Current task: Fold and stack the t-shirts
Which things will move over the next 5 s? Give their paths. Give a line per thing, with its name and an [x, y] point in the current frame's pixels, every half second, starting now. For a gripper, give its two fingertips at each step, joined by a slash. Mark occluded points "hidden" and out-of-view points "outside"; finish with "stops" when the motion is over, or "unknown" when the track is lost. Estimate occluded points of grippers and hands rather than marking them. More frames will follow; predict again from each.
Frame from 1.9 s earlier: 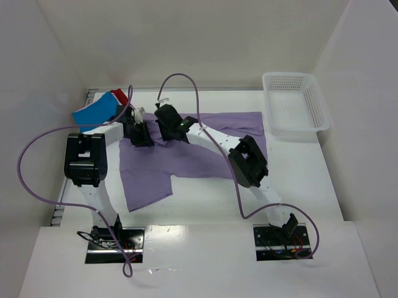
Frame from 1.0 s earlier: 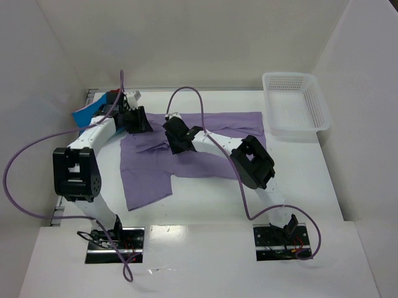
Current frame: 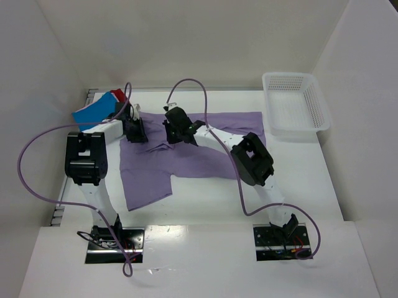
robot's left gripper: [144, 141]/[147, 140] [141, 141]/[145, 140] [137, 145]/[147, 142] [127, 125]/[145, 121] [128, 156]/[144, 147] [119, 166]/[135, 152] [120, 180]/[133, 164] [119, 189]/[131, 172] [123, 184]/[128, 177] [123, 188]/[131, 177] [122, 191]/[127, 182]
robot's right gripper: [168, 140]/[168, 139] [169, 148]/[170, 148] [171, 147]/[172, 147] [205, 100]/[223, 101] [244, 147]/[264, 154] [246, 161]/[265, 169] [244, 160]/[262, 168] [245, 155]/[263, 164] [245, 155]/[263, 164] [248, 156]/[266, 165] [250, 155]/[268, 164]

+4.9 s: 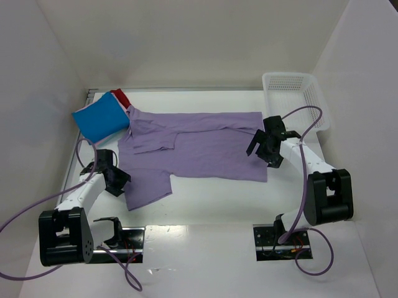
purple t-shirt: [185, 150] [185, 150] [185, 150] [185, 150] [185, 150] [185, 150] [185, 150] [186, 147] [187, 143] [188, 137] [190, 134]
robot's left gripper: [123, 191]/[129, 181] [122, 189]/[124, 185] [124, 185]/[124, 185] [123, 180]/[123, 180] [124, 180]/[124, 180] [125, 178]/[125, 178] [125, 177]/[125, 177] [123, 163]/[123, 163] [123, 144]/[123, 144] [125, 129]/[125, 129] [126, 121]/[126, 121]
robot's right gripper: [250, 155]/[268, 165] [251, 154]/[268, 165] [252, 157]/[270, 168] [256, 163]/[271, 177] [258, 177]/[268, 187] [261, 177]/[266, 183] [263, 180]/[265, 182] [265, 171]/[265, 171] [262, 147]/[262, 147] [260, 132]/[260, 132] [263, 130]/[263, 130]

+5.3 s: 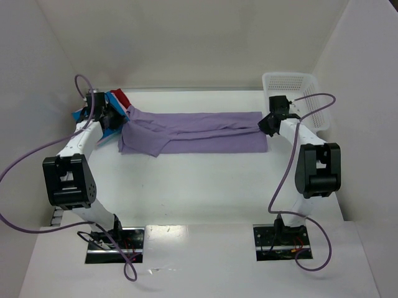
robot's left gripper: [126, 120]/[126, 120] [124, 115]/[124, 115] [126, 117]/[126, 117] [124, 116]/[124, 116] [124, 115]/[124, 114] [120, 115]/[132, 107] [120, 125]/[134, 118] [120, 129]/[135, 123] [121, 130]/[135, 124] [122, 131]/[136, 125] [123, 133]/[137, 127]
robot's right gripper: [262, 129]/[262, 129] [261, 128]/[261, 128] [259, 126]/[259, 126] [259, 123]/[259, 123] [253, 116]/[260, 122] [235, 104]/[246, 113] [201, 111]/[213, 117] [172, 131]/[183, 136] [154, 130]/[166, 135] [153, 135]/[165, 140] [155, 139]/[165, 143]

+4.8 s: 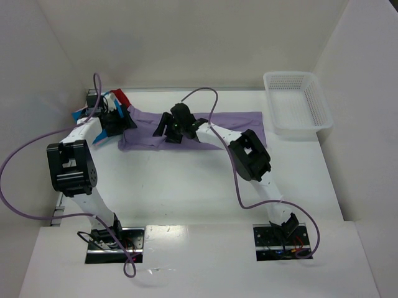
robot's left gripper: [122, 132]/[136, 126] [123, 133]/[137, 127] [126, 133]/[139, 127] [134, 139]/[146, 133] [150, 144]/[162, 139] [144, 138]/[156, 134] [146, 145]/[155, 142] stops
robot's right gripper: [154, 136]/[165, 141] [156, 139]/[163, 142] [156, 133]/[156, 133] [162, 119]/[162, 119] [164, 119]/[164, 119] [165, 119]/[165, 119] [166, 121]/[167, 121] [162, 121]/[169, 124] [157, 114]/[166, 116] [154, 139]/[160, 139] [154, 136]/[161, 136]

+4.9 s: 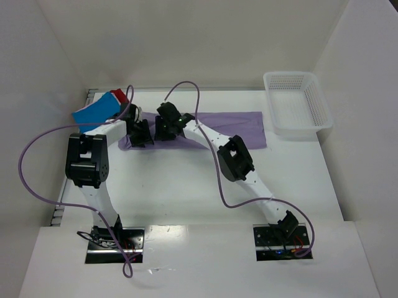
robot's left gripper: [144, 146]/[153, 143] [144, 146]/[153, 144] [144, 146]/[153, 143] [144, 146]/[153, 143] [144, 146]/[153, 143] [144, 146]/[153, 143] [144, 146]/[153, 143] [144, 146]/[153, 143] [144, 146]/[153, 143] [145, 145]/[154, 142] [142, 133]/[156, 130]
robot's right gripper: [155, 140]/[162, 140] [153, 134]/[160, 134] [155, 126]/[155, 126] [155, 108]/[165, 110] [154, 112]/[162, 114] [155, 126]/[158, 126] [151, 132]/[154, 132] [152, 125]/[155, 125] [163, 87]/[180, 88] [201, 102]/[222, 96] [195, 137]/[207, 134]

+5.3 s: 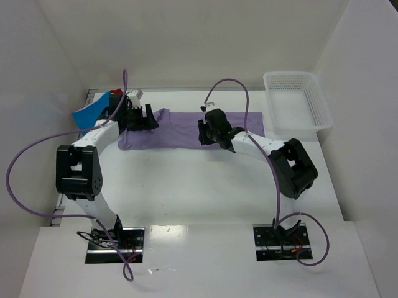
robot's left gripper: [144, 127]/[159, 126] [146, 130]/[160, 129] [147, 133]/[160, 132] [150, 126]/[158, 125] [145, 118]/[151, 116] [138, 106]/[144, 104] [127, 107]/[136, 102] [123, 91]/[140, 89] [150, 116]/[166, 118] [154, 120]/[169, 122] [154, 119]/[169, 121]
robot's right gripper: [199, 138]/[204, 137] [200, 133]/[201, 132] [200, 134]/[201, 134] [200, 137]/[202, 137] [200, 140]/[202, 139] [201, 140]/[202, 140] [202, 141]/[204, 141] [215, 114]/[229, 113] [226, 123]/[243, 122] [227, 121]/[244, 115] [224, 131]/[238, 121]

